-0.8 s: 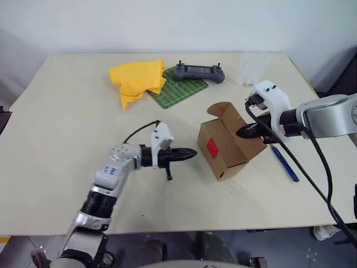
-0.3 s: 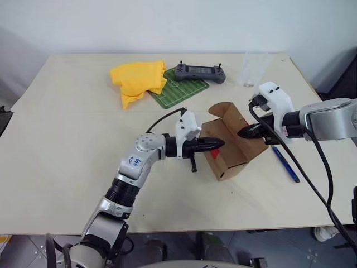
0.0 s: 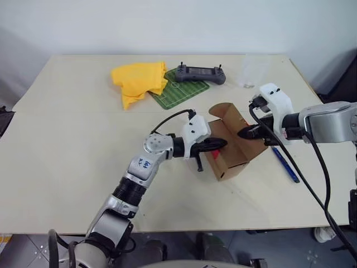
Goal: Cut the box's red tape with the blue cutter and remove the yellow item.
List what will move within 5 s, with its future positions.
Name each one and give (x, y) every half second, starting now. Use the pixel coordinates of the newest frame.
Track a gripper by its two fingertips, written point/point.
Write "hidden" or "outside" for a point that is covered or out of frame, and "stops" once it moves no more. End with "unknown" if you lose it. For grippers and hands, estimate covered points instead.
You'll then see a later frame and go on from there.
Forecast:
cardboard box with red tape: (230, 142) (238, 150) (237, 153) (235, 152) (230, 150) (227, 150) (227, 150) (226, 154) (224, 161) (221, 162) (220, 155)
yellow plush toy: hidden (230, 153) (229, 157) hidden (218, 156) (217, 156) (216, 156) (212, 158) (203, 162) (197, 162) (193, 160)
left gripper: (228, 142)/(226, 144) (209, 147)/(208, 150) (204, 149)/(202, 152) (207, 154)/(206, 156) (202, 159)/(201, 161) (203, 157)/(201, 160) (215, 153)/(214, 155) (209, 156)/(208, 158) (190, 164)/(189, 167) (180, 168)/(178, 170) (153, 154)/(157, 166)
right gripper: (238, 133)/(239, 136) (254, 140)/(255, 142) (252, 141)/(253, 144) (249, 140)/(250, 142) (241, 136)/(245, 140) (237, 135)/(242, 140) (236, 136)/(242, 141) (240, 140)/(246, 145) (245, 146)/(250, 150) (243, 148)/(246, 151) (263, 126)/(256, 140)

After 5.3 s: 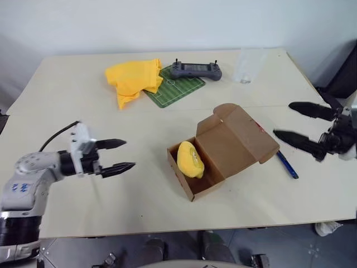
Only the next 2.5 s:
cardboard box with red tape: (221, 151) (226, 154) (225, 153) (226, 151) (235, 155) (237, 159)
yellow plush toy: (190, 160) (195, 161) (194, 161) (195, 161) (193, 152) (144, 130)
left gripper: (127, 142)/(136, 164) (100, 160)/(109, 184) (169, 139)/(171, 164) (194, 153)/(196, 170) (189, 144)/(191, 150) (137, 126)/(140, 131)
right gripper: (288, 105)/(273, 131) (259, 138)/(257, 178) (269, 145)/(261, 182) (269, 155)/(258, 191) (266, 153)/(255, 188) (242, 142)/(233, 181)

